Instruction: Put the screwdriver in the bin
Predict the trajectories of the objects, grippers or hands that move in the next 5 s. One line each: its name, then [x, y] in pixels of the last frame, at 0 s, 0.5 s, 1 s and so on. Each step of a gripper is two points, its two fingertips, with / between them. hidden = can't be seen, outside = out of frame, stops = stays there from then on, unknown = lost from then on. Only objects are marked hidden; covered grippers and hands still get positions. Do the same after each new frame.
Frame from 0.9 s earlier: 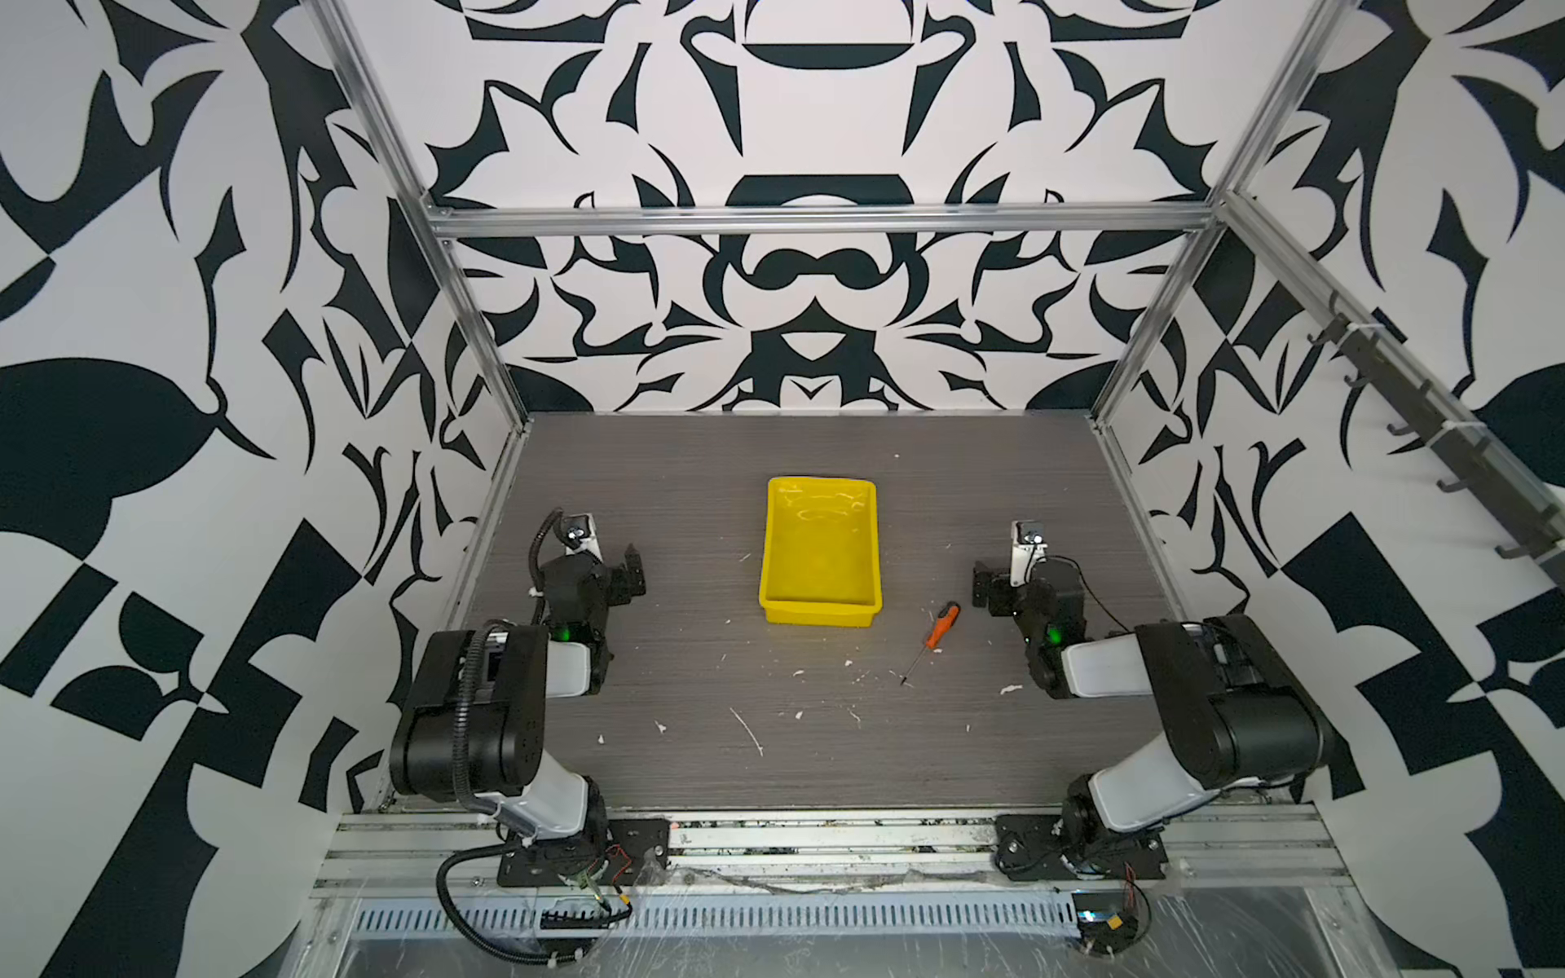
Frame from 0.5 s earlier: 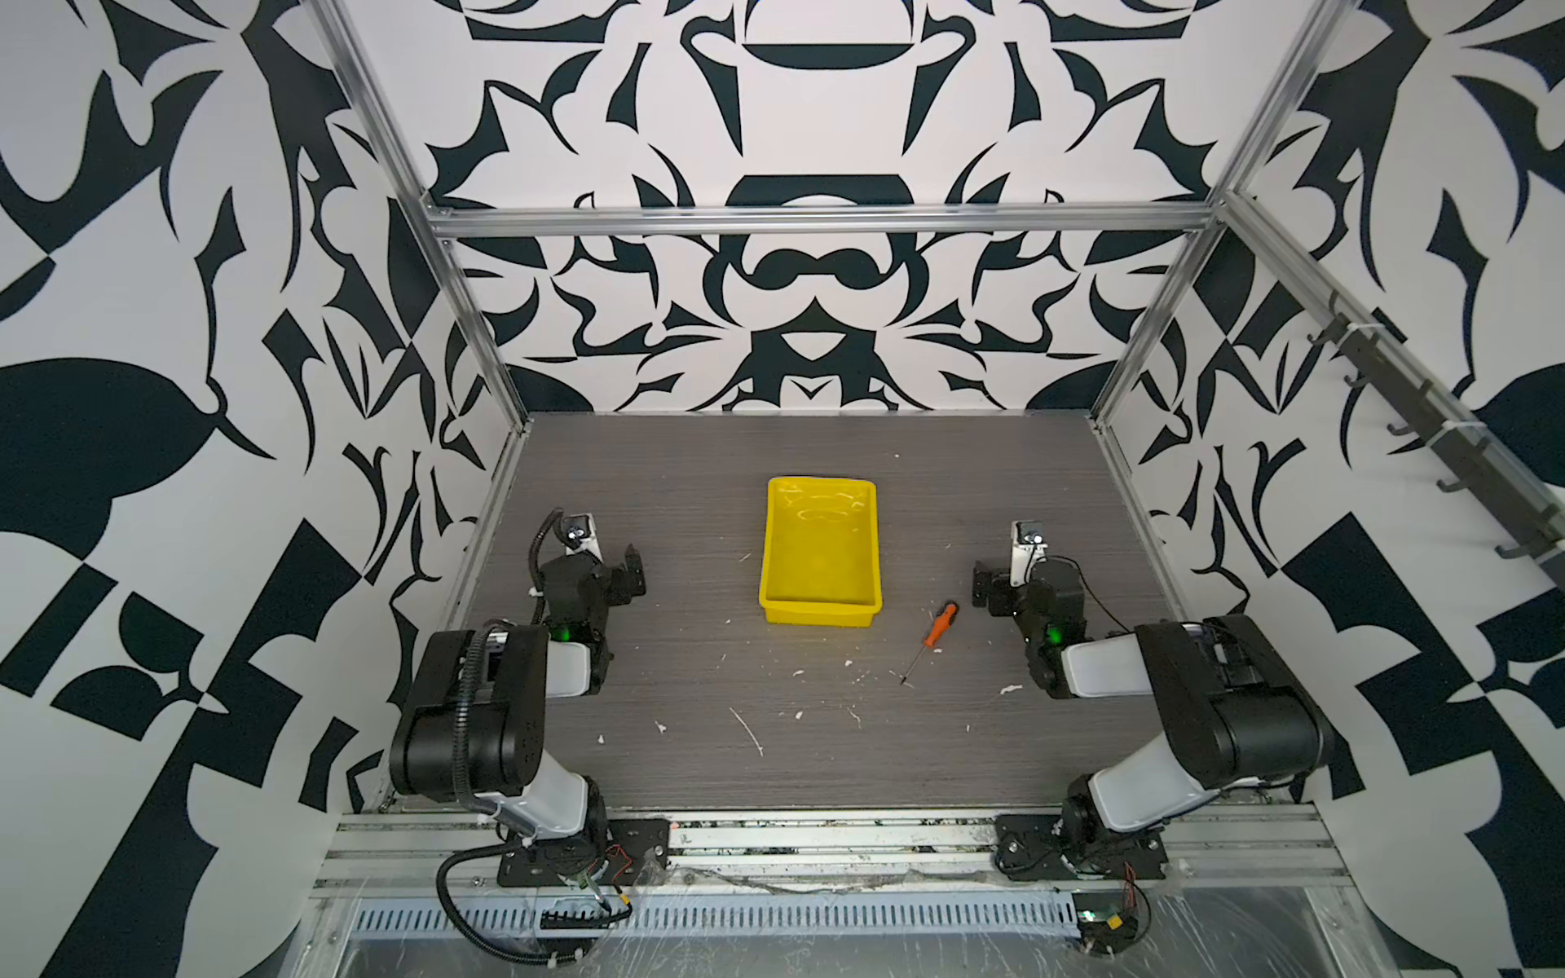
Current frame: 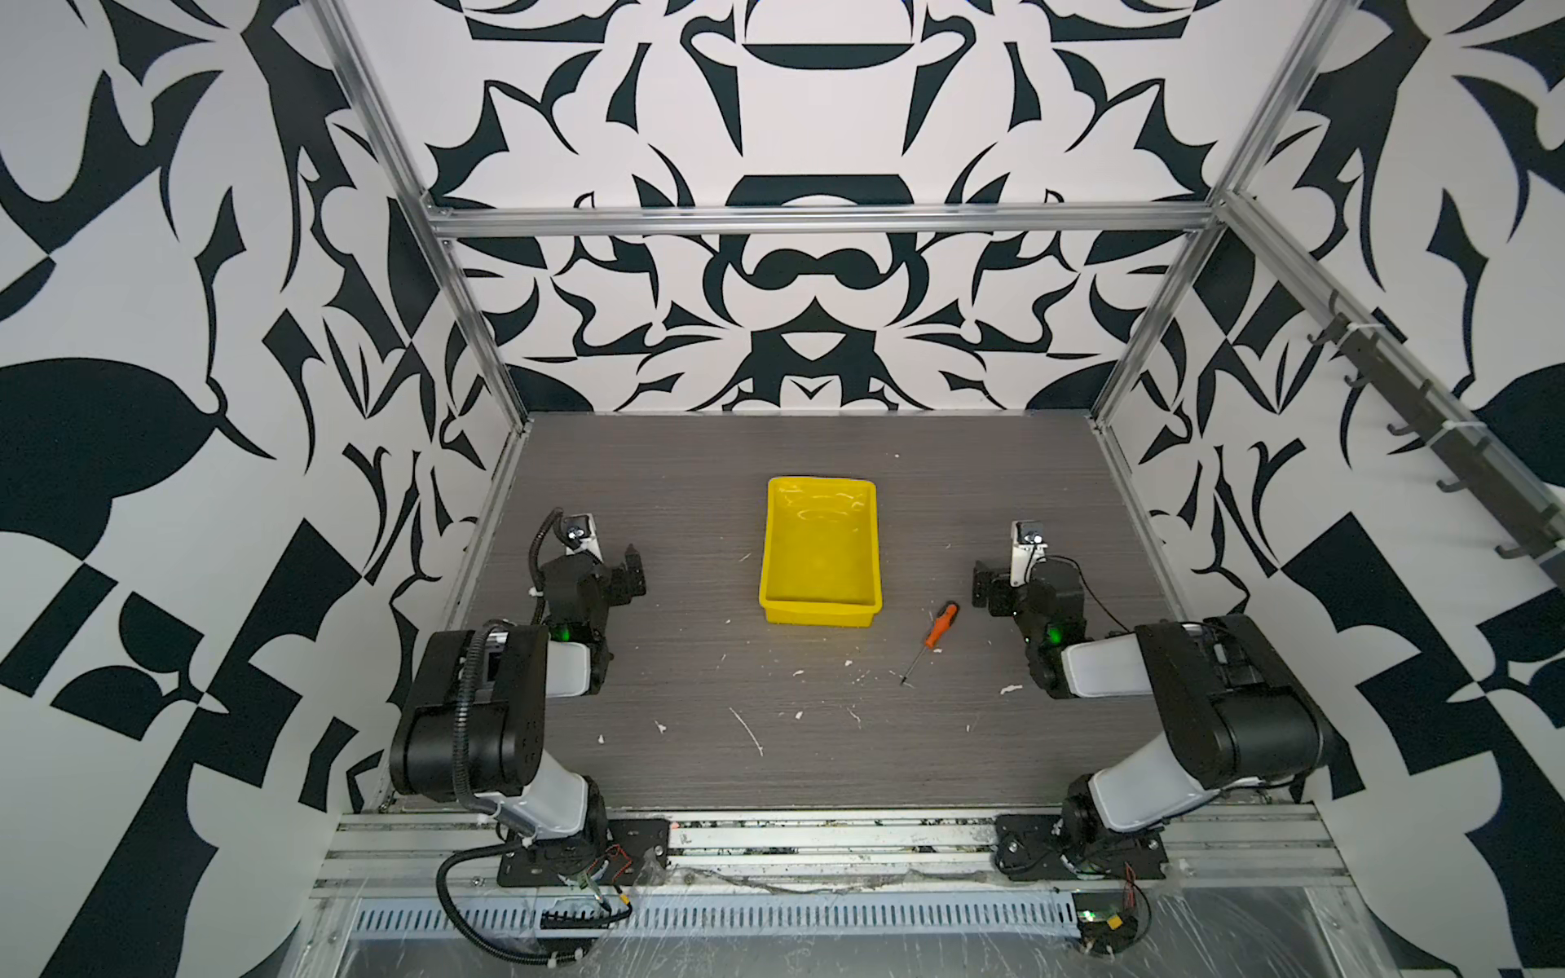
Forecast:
left gripper: [582, 553]/[631, 548] [582, 553]/[631, 548] [582, 553]/[631, 548] [582, 553]/[631, 548] [582, 547]/[632, 543] [613, 534]/[659, 530] [594, 582]/[636, 585] [583, 603]/[625, 606] [582, 606]/[623, 611] stops
right gripper: [978, 565]/[1025, 562] [978, 565]/[1025, 562] [978, 565]/[1025, 562] [980, 568]/[1027, 566] [981, 572]/[1028, 572] [1011, 555]/[1043, 539] [981, 591]/[1006, 568] [943, 616]/[966, 595] [928, 619]/[954, 610] [925, 615]/[954, 621] [928, 596]/[954, 605]

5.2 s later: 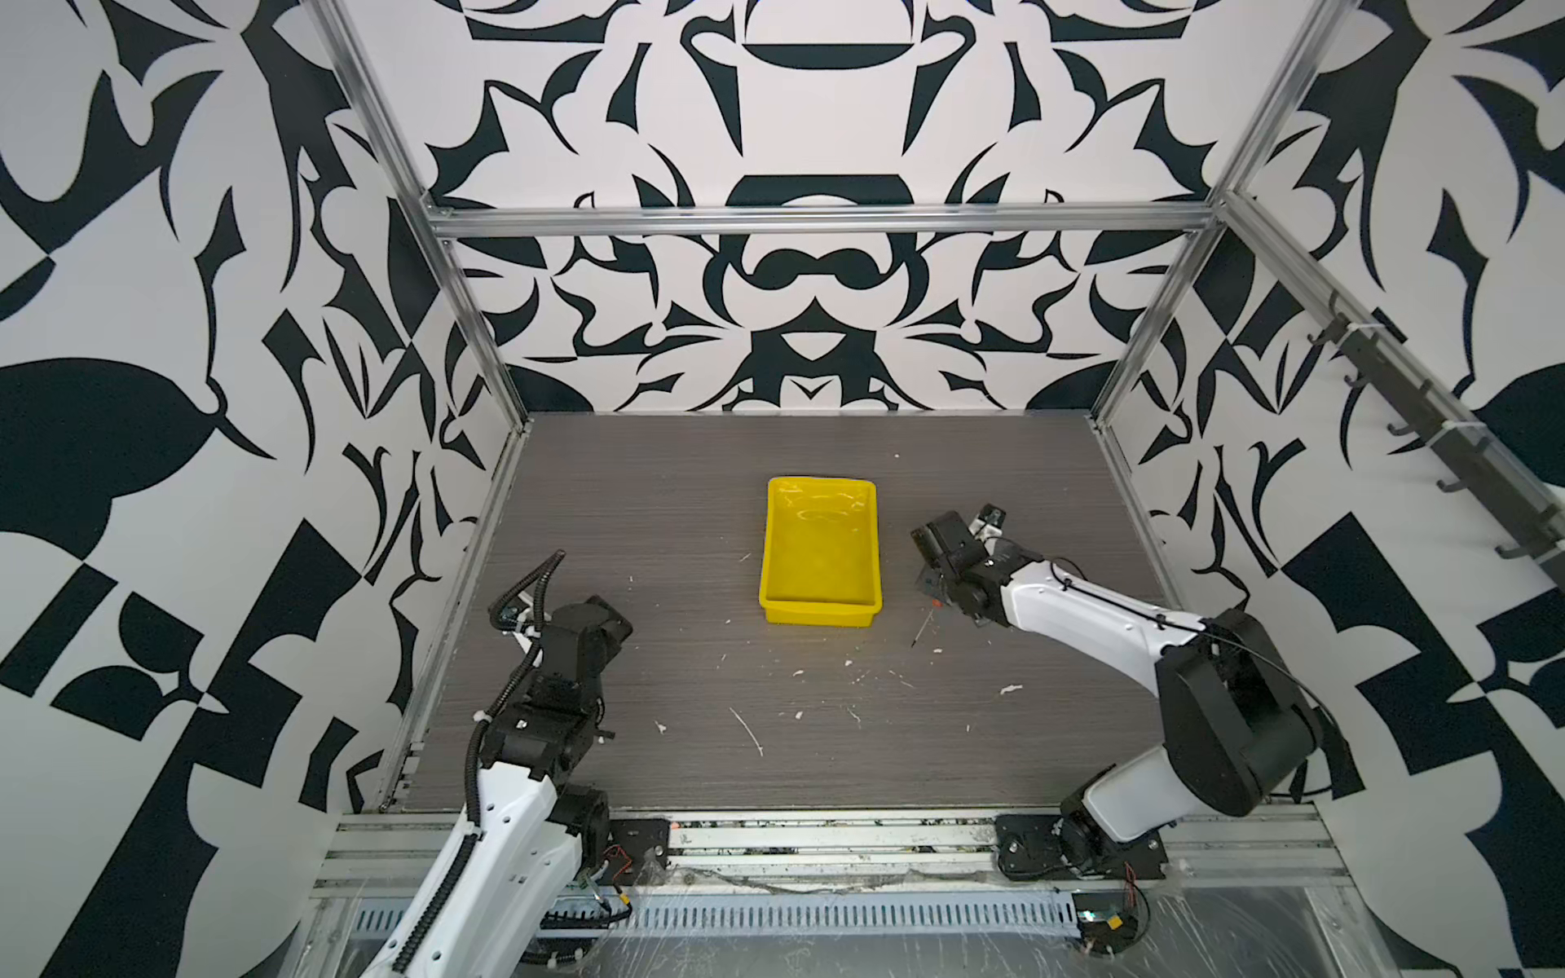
orange-handled screwdriver: [939, 601] [857, 546] [822, 549] stops
left gripper: [587, 604]/[623, 621] [587, 604]/[623, 621] [612, 612]/[643, 612] [644, 609]/[669, 604] [669, 599]/[690, 601] [672, 598]/[694, 600] [662, 592]/[688, 588] [618, 576]/[659, 566] [578, 563]/[646, 553] [556, 564]/[627, 554] [553, 561]/[622, 550]
right gripper: [932, 582]/[954, 589] [848, 531]/[870, 536] [811, 535]/[836, 538] [813, 534]/[839, 537] [845, 538]/[876, 536] [933, 597]/[986, 579] [989, 567]/[1053, 561] [994, 565]/[1064, 566] stops

